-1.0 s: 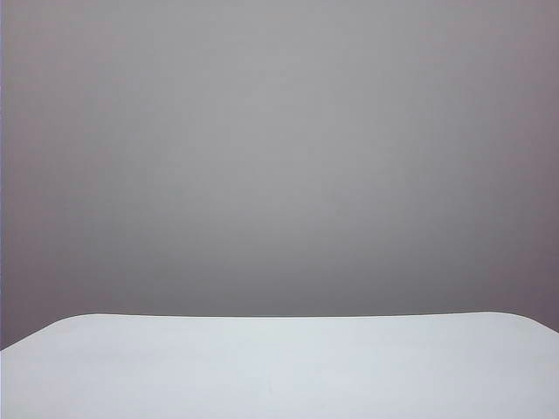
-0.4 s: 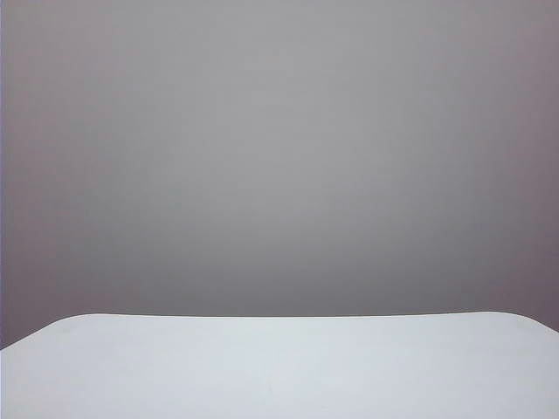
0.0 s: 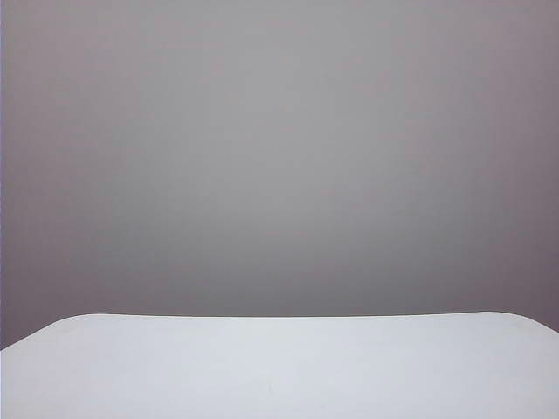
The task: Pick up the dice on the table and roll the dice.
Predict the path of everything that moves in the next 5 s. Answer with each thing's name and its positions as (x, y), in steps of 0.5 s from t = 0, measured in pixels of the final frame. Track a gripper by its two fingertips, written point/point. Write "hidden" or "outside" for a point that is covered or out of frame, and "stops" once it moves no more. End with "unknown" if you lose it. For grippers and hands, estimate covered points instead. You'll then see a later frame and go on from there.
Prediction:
large white die: hidden hidden hidden hidden hidden (433, 206) (390, 217) (345, 173) (338, 269) (339, 338) (355, 344)
left gripper: outside outside outside (26, 52)/(26, 52) (27, 51)/(27, 51) (34, 38)/(34, 38) (43, 31)/(43, 31) (45, 40)/(45, 40) (49, 37)/(49, 37) stops
right gripper: outside outside outside outside outside (454, 173)/(467, 182) (403, 191)/(418, 194) (367, 147)/(382, 154) outside outside (469, 75)/(490, 93)

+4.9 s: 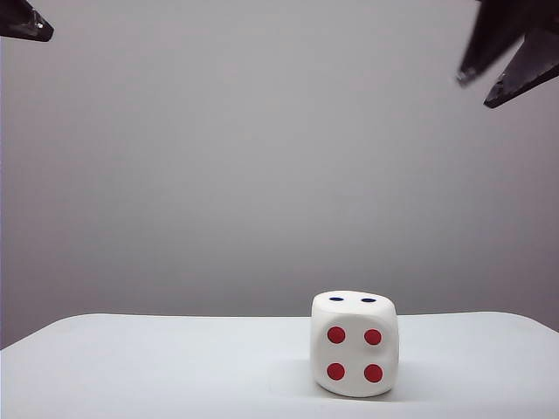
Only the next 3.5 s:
right gripper: (463, 79)/(489, 103) (486, 61)/(492, 65) outside outside outside outside outside outside

